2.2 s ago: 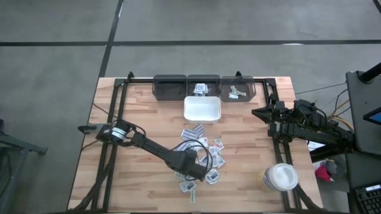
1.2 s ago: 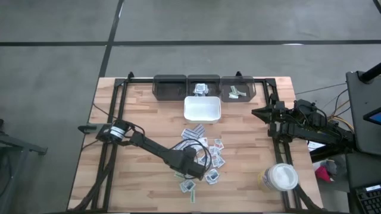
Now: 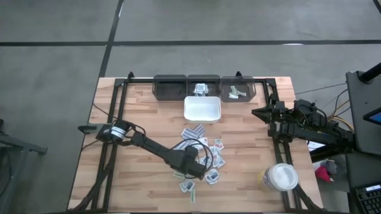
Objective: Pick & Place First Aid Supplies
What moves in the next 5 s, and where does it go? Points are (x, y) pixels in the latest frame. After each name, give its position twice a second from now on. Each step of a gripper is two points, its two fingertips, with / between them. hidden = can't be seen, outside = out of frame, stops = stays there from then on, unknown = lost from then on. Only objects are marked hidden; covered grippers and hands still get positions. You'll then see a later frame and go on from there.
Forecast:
robot's left gripper: (193, 164)/(194, 164) (193, 163)/(196, 165) (194, 164)/(197, 166) (193, 159)/(194, 159) (195, 158)/(195, 158) (200, 158)/(200, 158) (210, 153)/(210, 153) (218, 128)/(218, 128) (215, 98)/(215, 98) (210, 84)/(210, 84) (210, 87)/(210, 87)

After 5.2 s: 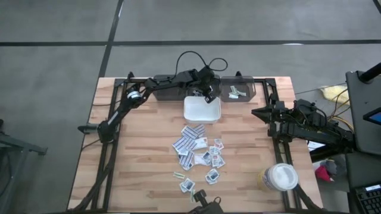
robot's left gripper: (210, 89)/(210, 89) (209, 89)/(210, 90) (213, 85)/(216, 88) (211, 125)/(214, 129) (200, 160)/(203, 164) (192, 174)/(192, 179) (193, 179)/(193, 184) (193, 178)/(193, 183) (192, 179)/(191, 185) (190, 178)/(189, 183) (192, 181)/(192, 182)

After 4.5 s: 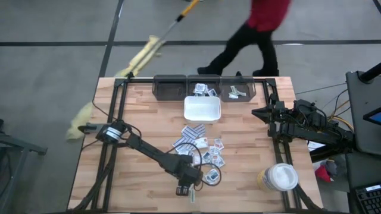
robot's left gripper: (190, 178)/(189, 183) (192, 181)/(192, 182) (194, 182)/(194, 182) (199, 176)/(199, 176) (208, 173)/(208, 173) (216, 125)/(216, 125) (210, 85)/(210, 85) (203, 73)/(203, 73) (206, 82)/(206, 82) (206, 83)/(206, 83) (203, 77)/(205, 81)

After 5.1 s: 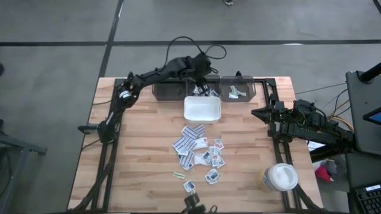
robot's left gripper: (201, 77)/(203, 80) (194, 105)/(196, 108) (192, 150)/(193, 154) (191, 170)/(193, 174) (192, 179)/(194, 183) (191, 178)/(192, 183) (189, 180)/(190, 185) (190, 182)/(190, 186) (189, 181)/(190, 182) (196, 175)/(196, 175) (201, 145)/(201, 145)

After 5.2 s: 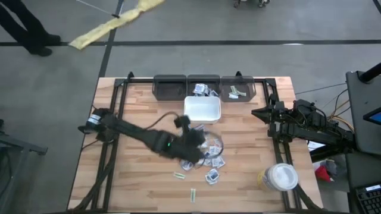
robot's left gripper: (202, 127)/(202, 127) (203, 92)/(203, 92) (203, 81)/(203, 81) (206, 81)/(206, 81) (207, 84)/(207, 84) (207, 83)/(206, 84) (209, 69)/(209, 73) (211, 95)/(212, 100) (207, 139)/(208, 144) (191, 147)/(193, 151) (181, 142)/(184, 145)

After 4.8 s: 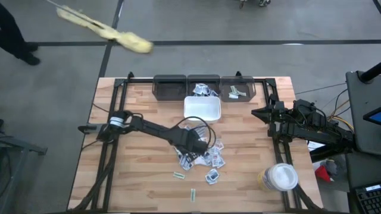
blue striped bandage packet: (180, 144) (180, 144) (180, 144) (181, 144) (183, 143) (183, 143) hidden hidden hidden (173, 77) (171, 85)
robot's left gripper: (183, 143)/(186, 146) (181, 139)/(183, 142) (178, 141)/(180, 144) (178, 142)/(180, 144) (180, 141)/(180, 141) (181, 138)/(181, 138) (185, 135)/(185, 135) (199, 114)/(199, 114) (185, 84)/(185, 84) (169, 73)/(169, 73) (169, 80)/(169, 80)

